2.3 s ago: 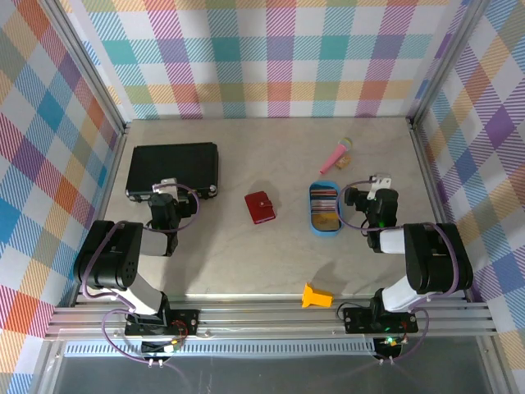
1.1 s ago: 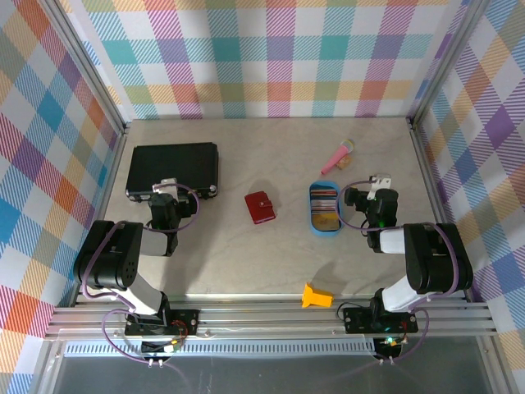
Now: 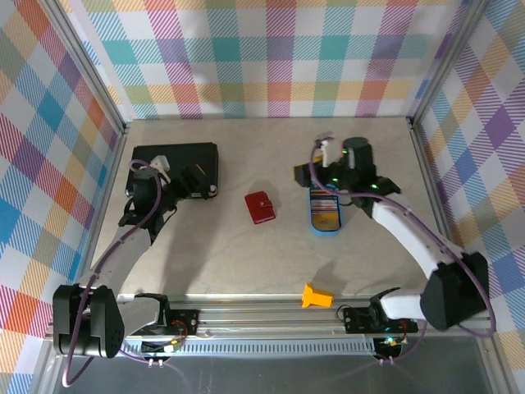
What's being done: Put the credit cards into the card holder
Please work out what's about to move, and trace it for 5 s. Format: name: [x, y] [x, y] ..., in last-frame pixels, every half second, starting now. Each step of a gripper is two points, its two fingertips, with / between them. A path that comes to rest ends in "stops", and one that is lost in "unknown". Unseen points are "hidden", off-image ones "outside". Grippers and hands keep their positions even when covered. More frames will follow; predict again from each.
red card holder: [260, 207] [260, 207] [259, 210] [262, 226] [263, 237] stops
robot's left gripper: [183, 183]/[200, 171] [202, 207]/[216, 194] [207, 215]/[222, 202] [213, 221]/[229, 210] [225, 231]/[236, 225] [228, 236]/[238, 230] [230, 241]/[238, 235] [229, 241]/[237, 235] [229, 241]/[237, 235] [243, 236]/[243, 236] [254, 230]/[254, 230]
robot's right gripper: [296, 169]/[315, 160] [260, 191]/[269, 190] [255, 199]/[261, 199] [260, 224]/[266, 225] [274, 216]/[283, 216] [265, 234]/[274, 233] [263, 235]/[272, 234] [261, 236]/[270, 234] [265, 236]/[267, 236] stops

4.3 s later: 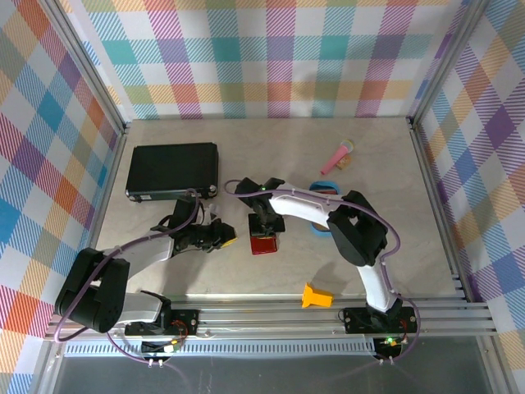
red card holder: [263, 237] [264, 237] [264, 237] [267, 237] [276, 237] [268, 239] [256, 240] stops
robot's left gripper: [236, 238]/[237, 237] [250, 233]/[250, 233] [254, 232]/[254, 232] [254, 232]/[254, 232] [249, 233]/[250, 233] [249, 231]/[249, 231] [250, 239]/[250, 239] [248, 239]/[248, 239] stops
robot's right gripper: [267, 235]/[267, 235] [265, 236]/[265, 236] [266, 236]/[266, 236] [275, 231]/[275, 231] [286, 235]/[286, 235] [261, 238]/[261, 238] [259, 238]/[259, 238] [279, 234]/[279, 234] [289, 238]/[291, 238] [280, 225]/[289, 225] [257, 227]/[269, 229]

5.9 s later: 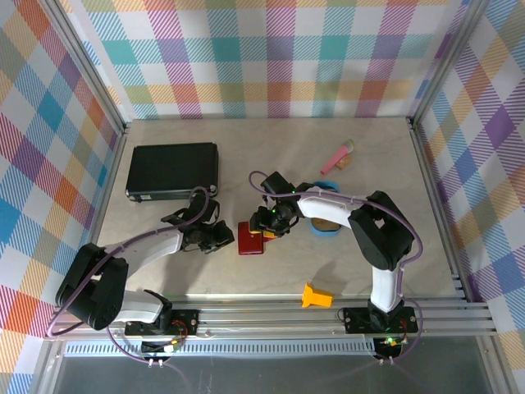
red card holder: [251, 238] [251, 238] [251, 238] [250, 237] [249, 237] [244, 237] [239, 236] [237, 236] stops
robot's left gripper: [228, 241]/[231, 240] [219, 240]/[228, 237] [219, 239]/[228, 235] [215, 239]/[225, 236] [205, 237]/[215, 233] [197, 240]/[207, 236] [202, 237]/[211, 232] [215, 234]/[215, 234] [213, 243]/[213, 243] stops
robot's right gripper: [254, 232]/[265, 234] [252, 235]/[263, 237] [251, 237]/[261, 238] [247, 232]/[256, 234] [231, 226]/[239, 228] [221, 230]/[230, 233] [216, 227]/[228, 231] [216, 227]/[229, 232] [223, 223]/[236, 226] [241, 229]/[257, 229] [239, 233]/[254, 233]

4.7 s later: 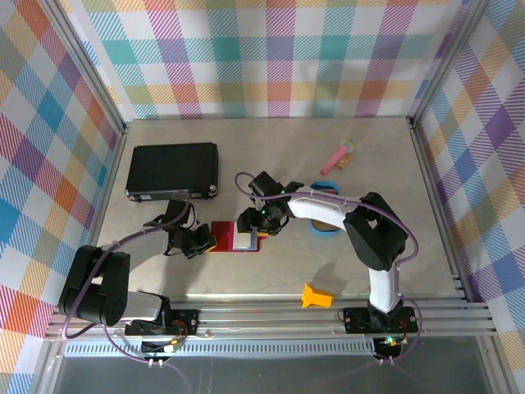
robot's right gripper: [242, 233]/[258, 233] [238, 232]/[254, 233] [239, 235]/[254, 236] [234, 233]/[249, 235] [244, 229]/[261, 230] [239, 229]/[255, 229] [238, 231]/[254, 232] [236, 233]/[252, 234] [229, 231]/[242, 232] [216, 227]/[228, 230] [211, 229]/[224, 233]

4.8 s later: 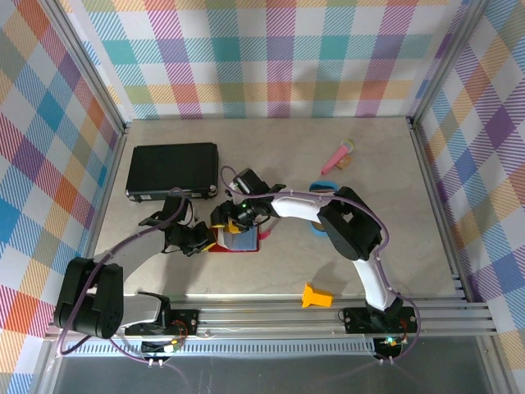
robot's right gripper: [212, 227]/[225, 230] [208, 228]/[221, 232] [211, 229]/[225, 232] [211, 228]/[224, 232] [229, 217]/[246, 218] [234, 226]/[253, 226] [235, 231]/[254, 231] [229, 233]/[248, 234] [216, 229]/[234, 232] [214, 230]/[231, 234] [213, 230]/[230, 234]

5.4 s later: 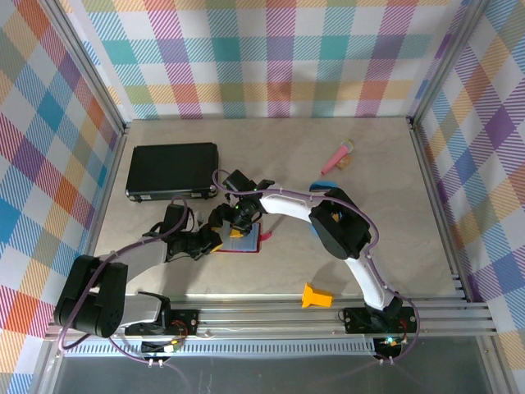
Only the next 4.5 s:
robot's left gripper: [222, 243]/[222, 243] [222, 244]/[222, 244] [221, 244]/[221, 244] [219, 235]/[219, 235] [217, 242]/[217, 242] [215, 244]/[215, 244] [214, 239]/[214, 239] [219, 221]/[222, 219] [255, 206]/[262, 220] [261, 207]/[267, 226]
robot's right gripper: [213, 230]/[230, 234] [221, 224]/[239, 226] [220, 224]/[238, 225] [207, 225]/[224, 226] [203, 227]/[219, 229] [222, 208]/[237, 208] [297, 191]/[316, 178] [333, 204]/[344, 184] [332, 222]/[331, 201] [328, 221]/[327, 204]

